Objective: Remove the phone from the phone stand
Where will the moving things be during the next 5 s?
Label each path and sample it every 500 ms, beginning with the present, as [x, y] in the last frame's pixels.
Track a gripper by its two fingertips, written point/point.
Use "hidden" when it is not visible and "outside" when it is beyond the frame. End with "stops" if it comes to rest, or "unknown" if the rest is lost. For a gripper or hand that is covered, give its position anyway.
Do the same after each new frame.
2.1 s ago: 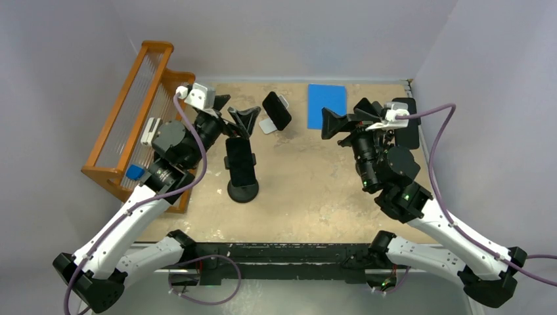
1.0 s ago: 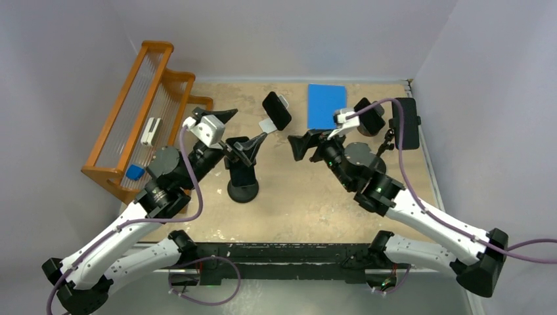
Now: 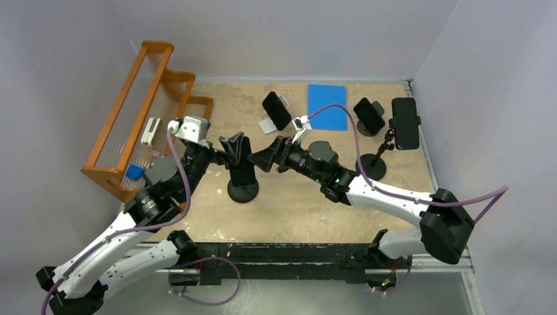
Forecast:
black smartphone: [240, 161] [240, 161] [240, 161] [240, 161] [240, 161] [240, 161] [240, 161] [240, 161] [240, 161] [242, 161] [254, 161]
black round-base phone stand: [242, 178] [242, 178] [242, 178] [242, 178] [242, 178] [242, 178] [242, 178] [242, 178] [242, 178] [244, 178] [256, 177]
robot's left gripper: [211, 122]/[242, 132] [212, 149]/[242, 151] [215, 157]/[241, 153] [223, 161]/[242, 154] [226, 165]/[237, 157] [230, 164]/[236, 158] [230, 163]/[235, 159] [231, 163]/[235, 159] [230, 163]/[234, 159] [232, 162]/[235, 159] [238, 162]/[240, 161]
robot's right gripper: [249, 156]/[263, 154] [257, 152]/[271, 149] [259, 157]/[274, 153] [257, 154]/[269, 152] [254, 152]/[264, 152] [252, 157]/[259, 157] [251, 157]/[257, 158] [251, 158]/[256, 159] [250, 159]/[255, 159] [251, 159]/[253, 159] [259, 159]/[262, 159]

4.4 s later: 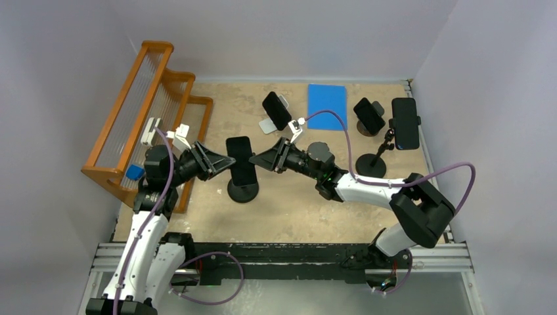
black smartphone: [240, 161] [252, 161] [264, 162] [279, 161] [285, 161] stops
black round-base phone stand: [242, 178] [254, 178] [266, 177] [281, 177] stops
robot's left gripper: [232, 162]/[234, 159] [237, 162]/[239, 160] [256, 165]/[258, 164] [271, 165]/[273, 163] [277, 164]/[279, 163] [279, 164]/[281, 163] [275, 164]/[280, 163] [261, 153]/[274, 152] [233, 122]/[256, 125] [229, 127]/[253, 132] [231, 128]/[255, 137]
robot's right gripper: [250, 159]/[253, 159] [257, 159]/[260, 159] [273, 159]/[276, 159] [288, 158]/[292, 158] [292, 159]/[298, 159] [288, 160]/[300, 160] [289, 159]/[304, 158] [299, 143]/[320, 143] [305, 119]/[332, 120] [285, 129]/[315, 125] [273, 166]/[301, 162]

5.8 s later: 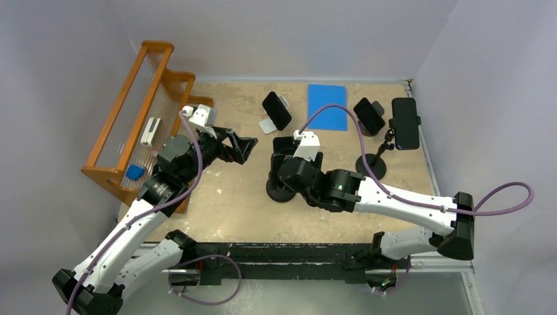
robot's left gripper: [233, 129]/[256, 139] [241, 134]/[263, 143] [245, 136]/[265, 147] [249, 140]/[268, 152] [258, 149]/[275, 161] [264, 150]/[277, 159] [271, 155]/[280, 161] [275, 158]/[280, 161] stops

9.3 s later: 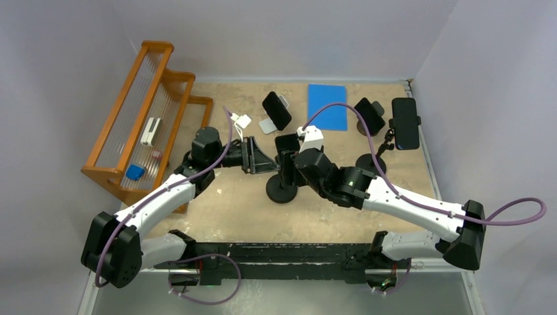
robot's left gripper: [276, 165]/[280, 166] [276, 163]/[280, 163] [278, 163]/[280, 162] [278, 166]/[280, 166] [273, 168]/[274, 167] [271, 168]/[271, 168] [267, 171]/[268, 171] [272, 157]/[274, 157] [275, 162]/[277, 162] stops

